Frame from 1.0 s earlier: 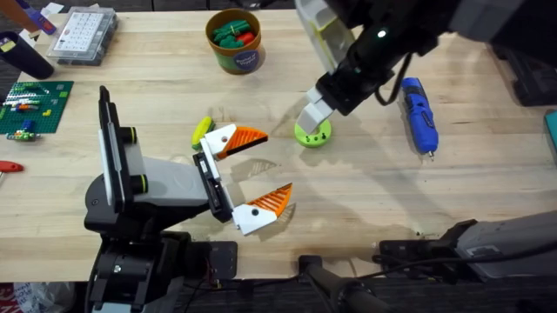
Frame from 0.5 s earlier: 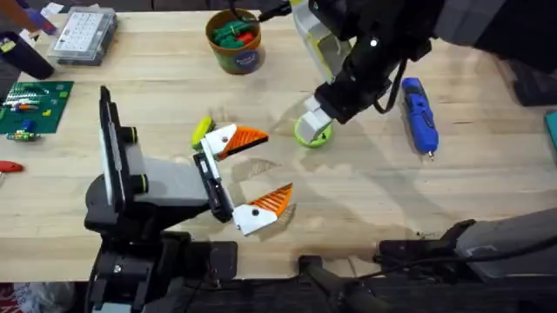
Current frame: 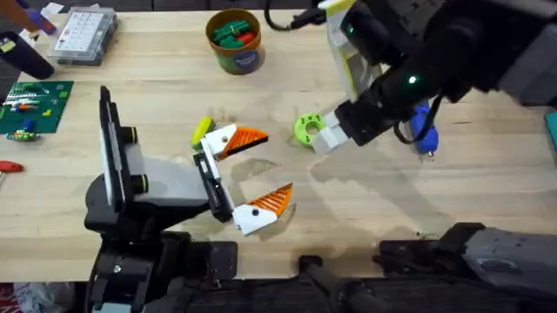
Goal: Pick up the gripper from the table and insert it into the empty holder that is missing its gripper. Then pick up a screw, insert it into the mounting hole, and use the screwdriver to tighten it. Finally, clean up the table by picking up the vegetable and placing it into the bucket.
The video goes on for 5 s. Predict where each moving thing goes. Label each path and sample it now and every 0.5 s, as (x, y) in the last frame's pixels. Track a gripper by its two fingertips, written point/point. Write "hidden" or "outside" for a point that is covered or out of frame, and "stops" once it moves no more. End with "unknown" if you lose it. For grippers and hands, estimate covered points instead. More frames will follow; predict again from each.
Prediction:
robot's right gripper: (323, 147)/(358, 126) (322, 147)/(355, 126) (318, 149)/(349, 129) (315, 156)/(345, 137) (308, 146)/(337, 127) (310, 151)/(339, 132) (309, 144)/(334, 128) (315, 143)/(329, 133) (318, 140)/(326, 134) stops

